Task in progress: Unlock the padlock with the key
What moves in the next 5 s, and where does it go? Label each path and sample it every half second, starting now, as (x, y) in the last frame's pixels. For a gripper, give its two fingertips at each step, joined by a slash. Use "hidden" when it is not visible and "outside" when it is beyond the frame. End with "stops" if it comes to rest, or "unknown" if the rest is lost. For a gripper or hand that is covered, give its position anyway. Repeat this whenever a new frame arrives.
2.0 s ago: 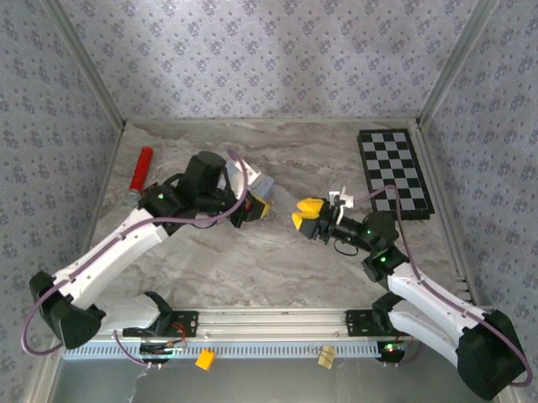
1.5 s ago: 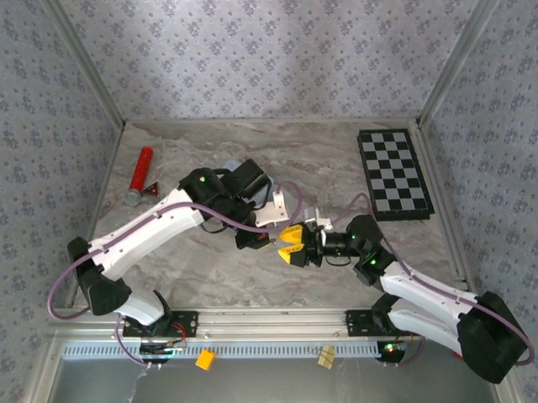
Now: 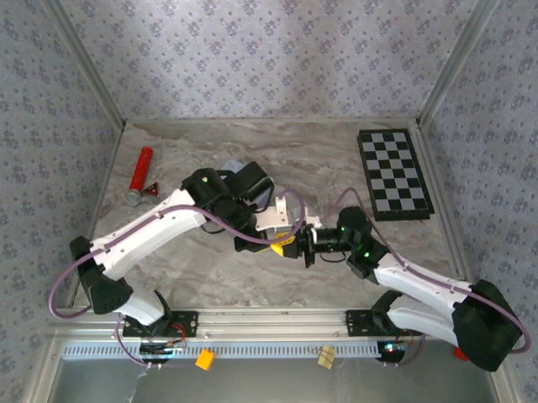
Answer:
light blue tin box: (242, 189) (242, 189) (242, 189) (243, 188) (243, 188) (246, 190) (251, 198) stops
small black padlock: hidden (230, 212) hidden hidden hidden hidden (251, 215) (253, 221) (253, 217) stops
small silver key: hidden (282, 225) (281, 223) (279, 221) (277, 218) (277, 221) (271, 235) (265, 229) (263, 225) (261, 222) (261, 221)
robot's left gripper: (265, 245)/(265, 246) (208, 196)/(220, 200) (209, 222)/(220, 217) (218, 212)/(231, 209) (229, 211)/(237, 210) (239, 212)/(242, 211) (254, 216)/(256, 215) (253, 219)/(255, 217) (255, 214)/(256, 212) stops
robot's right gripper: (272, 245)/(272, 244) (286, 229)/(286, 229) (286, 222)/(286, 222) (282, 223)/(282, 223) (283, 221)/(283, 221) (283, 222)/(284, 222) (275, 237)/(275, 237) (270, 229)/(270, 229) (268, 225)/(268, 225) stops

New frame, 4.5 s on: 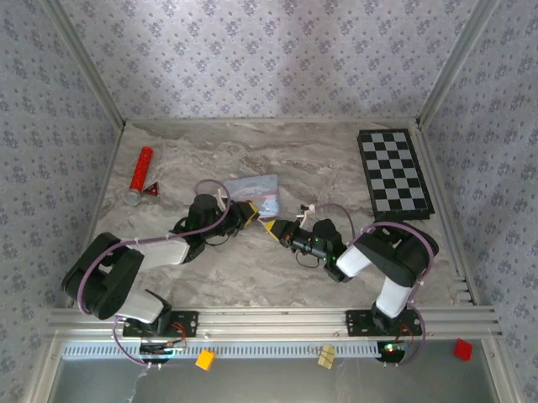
light blue tin box: (252, 199) (252, 199) (252, 198) (252, 198) (252, 198) (253, 197) (252, 197) (252, 195) (253, 191) (253, 188) (255, 185)
small black padlock: (254, 212) (254, 212) (254, 212) (254, 212) (254, 212) (255, 211) (255, 210) (255, 209) (256, 206) (257, 203) (259, 201)
small silver key: (261, 222) (261, 221) (261, 219) (261, 219) (261, 219) (261, 218) (261, 218) (262, 217) (263, 214) (263, 212) (265, 210)
robot's left gripper: (255, 212)/(256, 210) (256, 212)/(257, 210) (255, 211)/(256, 209) (255, 211)/(256, 209) (255, 211)/(256, 209) (256, 210)/(257, 208) (257, 210)/(258, 208) (255, 209)/(256, 208) (256, 208)/(257, 206) (257, 204)/(258, 202) (261, 199)/(262, 197)
robot's right gripper: (268, 225)/(268, 225) (268, 224)/(268, 224) (268, 223)/(268, 223) (268, 222)/(268, 222) (268, 223)/(268, 223) (267, 222)/(267, 222) (270, 219)/(270, 219) (266, 221)/(266, 221) (268, 218)/(268, 218) (266, 215)/(266, 216) (270, 210)/(270, 210)

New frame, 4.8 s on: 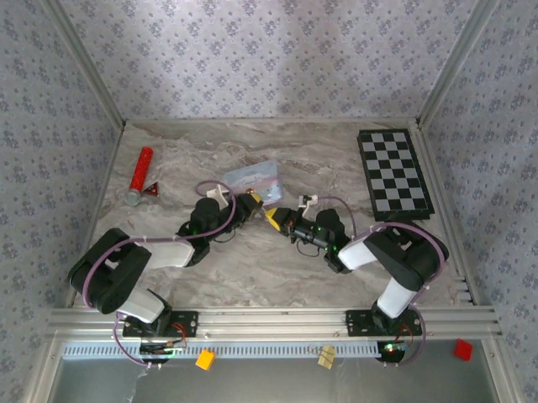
light blue tin box: (254, 186) (256, 185) (258, 184) (260, 185) (262, 186) (264, 187) (266, 188) (262, 189) (257, 191) stops
robot's left gripper: (259, 201)/(260, 199) (263, 200)/(264, 199) (264, 200)/(265, 199) (265, 202)/(266, 200) (266, 202)/(267, 201) (268, 202)/(269, 201) (271, 206)/(272, 205) (267, 204)/(268, 203) stops
robot's right gripper: (268, 212)/(268, 212) (272, 211)/(272, 211) (272, 212)/(272, 212) (273, 214)/(273, 214) (273, 213)/(273, 213) (275, 213)/(275, 213) (280, 210)/(280, 210) (275, 211)/(275, 211) (271, 213)/(271, 213) (266, 214)/(266, 215) (266, 215)/(266, 215)

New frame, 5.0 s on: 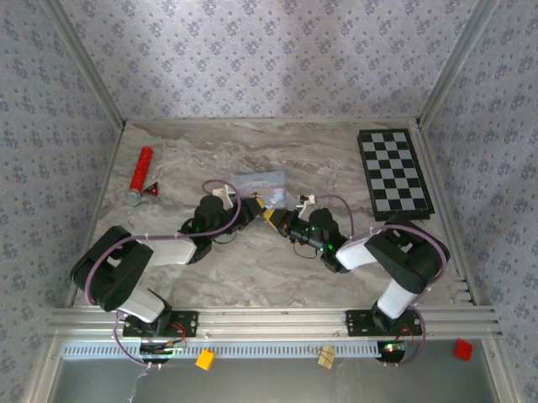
light blue tin box: (259, 194) (266, 197) (270, 206) (269, 208) (267, 208) (266, 208) (264, 207) (263, 205) (263, 201) (264, 200) (269, 195)
small black padlock: (261, 207) (265, 210) (266, 225) (264, 230) (262, 230) (260, 230) (259, 229) (260, 228) (262, 227) (264, 226) (271, 221)
small silver key: (264, 213) (268, 217) (270, 231) (267, 236) (265, 236) (264, 236) (263, 235) (263, 234) (265, 234) (268, 233) (273, 229)
robot's left gripper: (263, 206)/(264, 205) (267, 209)/(268, 208) (268, 226)/(270, 225) (265, 226)/(267, 225) (262, 227)/(264, 225) (261, 227)/(263, 225) (260, 226)/(262, 225) (259, 224)/(261, 222) (245, 225)/(256, 215) (216, 214)/(232, 205) (232, 198)/(247, 193)
robot's right gripper: (266, 215)/(266, 215) (268, 215)/(270, 218) (270, 225)/(276, 221) (265, 248)/(271, 239) (263, 244)/(268, 236) (262, 239)/(266, 234) (263, 236)/(265, 234) (263, 234)/(263, 234) (265, 238)/(265, 238) (267, 236)/(267, 236) (272, 232)/(272, 232)

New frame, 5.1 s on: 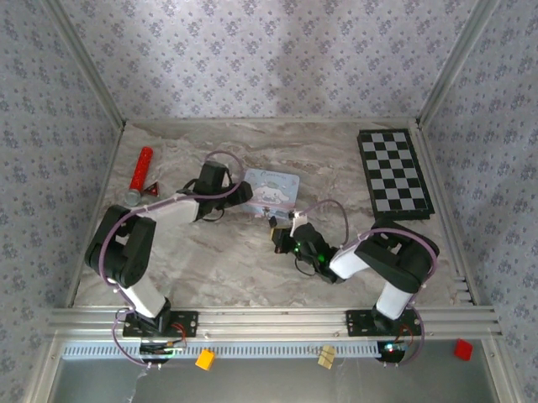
light blue tin box: (271, 194) (277, 192) (282, 189) (284, 186) (283, 183) (282, 183) (280, 183) (273, 182) (275, 184) (273, 190) (275, 189)
small black padlock: (272, 220) (286, 216) (296, 210) hidden (307, 192) (305, 194) (301, 193) (296, 191) (297, 194) (293, 205) (292, 206)
small silver key: (274, 228) (287, 224) (296, 219) hidden hidden hidden (303, 202) hidden (295, 202) (292, 213) (292, 214)
robot's left gripper: (235, 197)/(249, 192) (250, 203)/(264, 199) (261, 208)/(275, 205) (268, 207)/(282, 203) (272, 206)/(285, 203) (274, 206)/(287, 202) (275, 206)/(288, 202) (274, 214)/(287, 211) (259, 212)/(273, 208) (255, 206)/(271, 201) (256, 208)/(271, 203)
robot's right gripper: (274, 230)/(274, 230) (286, 225)/(286, 225) (297, 220)/(297, 220) (295, 214)/(295, 214) (303, 204)/(304, 204) (306, 202)/(306, 202) (302, 199)/(302, 199) (299, 187)/(299, 187) (294, 202)/(294, 202) (294, 213)/(294, 213) (292, 214)/(298, 214)

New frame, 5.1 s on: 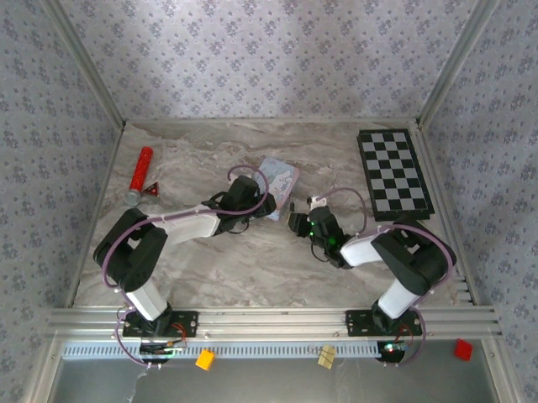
small black padlock: (292, 206) (291, 204) (288, 203) (286, 203) (288, 203) (287, 204) (284, 206) (282, 207) (284, 208) (289, 202) (302, 187)
small silver key: (292, 214) (292, 215) (290, 216) (288, 216) (289, 216) (287, 216) (283, 216) (279, 217) (281, 217) (283, 210) (293, 192)
robot's left gripper: (256, 208)/(271, 203) (254, 206)/(269, 201) (249, 205)/(262, 199) (247, 205)/(260, 199) (246, 205)/(259, 199) (246, 205)/(259, 199) (246, 205)/(259, 199) (246, 205)/(259, 199) (246, 204)/(258, 199) (248, 205)/(261, 200) (250, 201)/(262, 196)
robot's right gripper: (292, 214)/(300, 215) (304, 199)/(309, 200) (289, 200)/(297, 201) (285, 203)/(294, 202) (289, 206)/(295, 205) (289, 206)/(296, 206) (288, 204)/(294, 204) (284, 201)/(286, 201) (288, 202)/(288, 202) (292, 196)/(292, 196) (311, 183)/(311, 183)

